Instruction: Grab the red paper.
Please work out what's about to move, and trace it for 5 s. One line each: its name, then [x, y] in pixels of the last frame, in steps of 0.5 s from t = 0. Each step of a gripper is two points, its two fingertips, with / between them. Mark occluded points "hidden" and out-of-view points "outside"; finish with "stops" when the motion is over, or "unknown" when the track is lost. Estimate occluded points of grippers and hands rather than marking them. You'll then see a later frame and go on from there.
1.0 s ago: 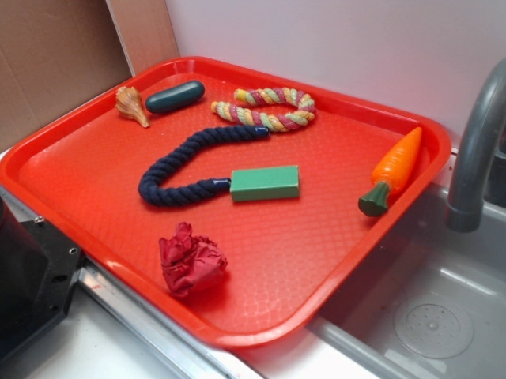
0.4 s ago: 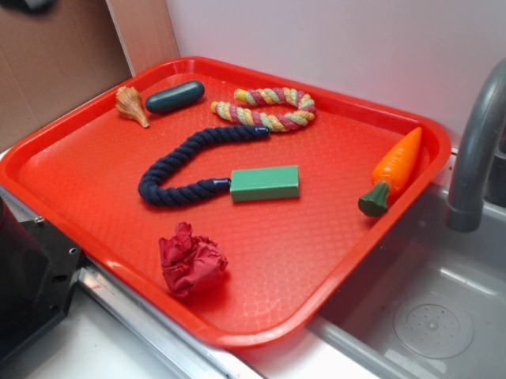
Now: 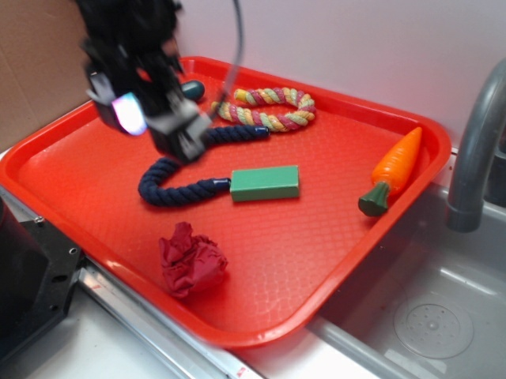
crumpled red paper: [192, 261] [190, 265] [185, 270] [209, 261] [227, 208] [206, 232] [210, 234] [221, 227] [246, 213] [255, 206] [254, 204]
black robot gripper: [129, 129]/[171, 153] [166, 227]/[206, 271] [154, 270]/[182, 325] [161, 261]/[182, 309] [150, 201]/[161, 216] [92, 68]/[111, 77] [139, 142]/[167, 172] [177, 214]/[207, 266] [208, 223]/[239, 276] [192, 193]/[237, 243] [168, 131]/[221, 152]

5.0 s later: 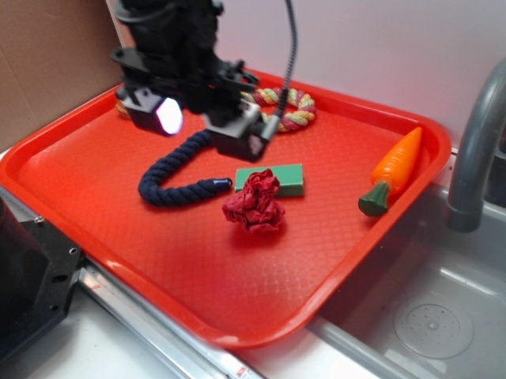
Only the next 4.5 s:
crumpled red paper: [254, 204] [254, 204] [245, 212] [221, 196] [218, 209] [220, 209] [220, 209] [205, 222] [200, 228] [179, 216]
black robot gripper: [168, 131]/[221, 152] [218, 187]/[268, 210] [225, 213]/[271, 239] [204, 192]/[238, 219] [147, 115]/[164, 125] [139, 98]/[157, 111] [192, 180]/[207, 213] [202, 213]/[221, 255] [203, 218]/[221, 261] [187, 209]/[205, 249]

